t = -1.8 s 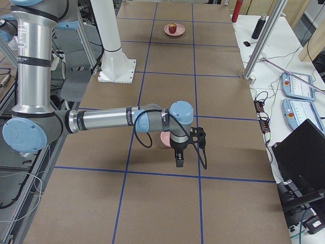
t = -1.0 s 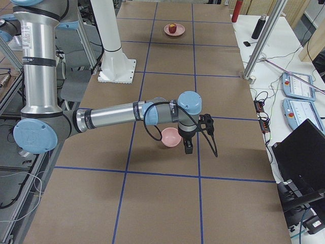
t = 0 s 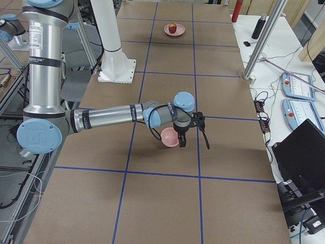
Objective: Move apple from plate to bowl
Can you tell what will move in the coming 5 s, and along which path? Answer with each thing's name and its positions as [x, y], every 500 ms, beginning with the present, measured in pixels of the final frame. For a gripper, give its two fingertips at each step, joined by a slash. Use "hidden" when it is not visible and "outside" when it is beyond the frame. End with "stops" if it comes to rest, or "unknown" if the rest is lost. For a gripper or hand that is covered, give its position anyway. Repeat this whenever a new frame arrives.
pink bowl: [171, 137] [171, 137] [171, 137] [174, 129] [179, 112] [178, 87] [177, 64] [176, 66] [176, 68] stops
robot's right gripper: [178, 130]/[181, 145] [171, 139]/[173, 153] [170, 142]/[171, 152] [170, 145]/[171, 146] [178, 123]/[179, 124] [182, 87]/[182, 88] [175, 70]/[174, 71] [173, 72]/[173, 72] [174, 73]/[174, 74] [174, 74]/[173, 75] [178, 66]/[176, 74]

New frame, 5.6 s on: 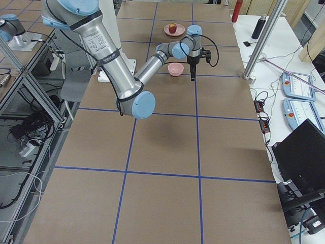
red apple: [173, 28] [173, 28] [173, 28] [173, 28] [173, 28] [173, 28] [173, 28] [173, 28] [173, 33] [173, 42] [173, 51]
robot's left gripper: outside [182, 1]/[179, 4] [180, 11]/[177, 16] [177, 20]/[173, 24] [174, 25]/[171, 29] [173, 26]/[170, 31] [173, 27]/[170, 32] [174, 29]/[171, 33] [172, 28]/[169, 31] [173, 31]/[171, 35] [170, 49]/[170, 55]
robot's right gripper: [192, 72]/[193, 81] [202, 103]/[208, 115] [187, 145]/[194, 161] [179, 154]/[185, 171] [179, 155]/[185, 172] [178, 155]/[184, 172] stops

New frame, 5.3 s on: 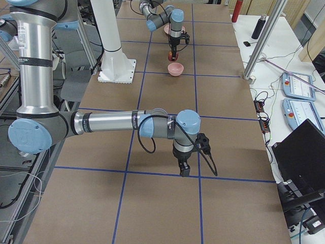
red apple: [173, 56] [174, 62] [175, 66] stops
robot's left gripper: [172, 56]/[172, 61] [175, 61]/[175, 67] [176, 66]/[176, 71] [175, 66]/[176, 72] [175, 65]/[176, 71] [175, 55]/[175, 61] [179, 33]/[176, 38] [184, 7]/[180, 13] outside/[178, 1] outside outside

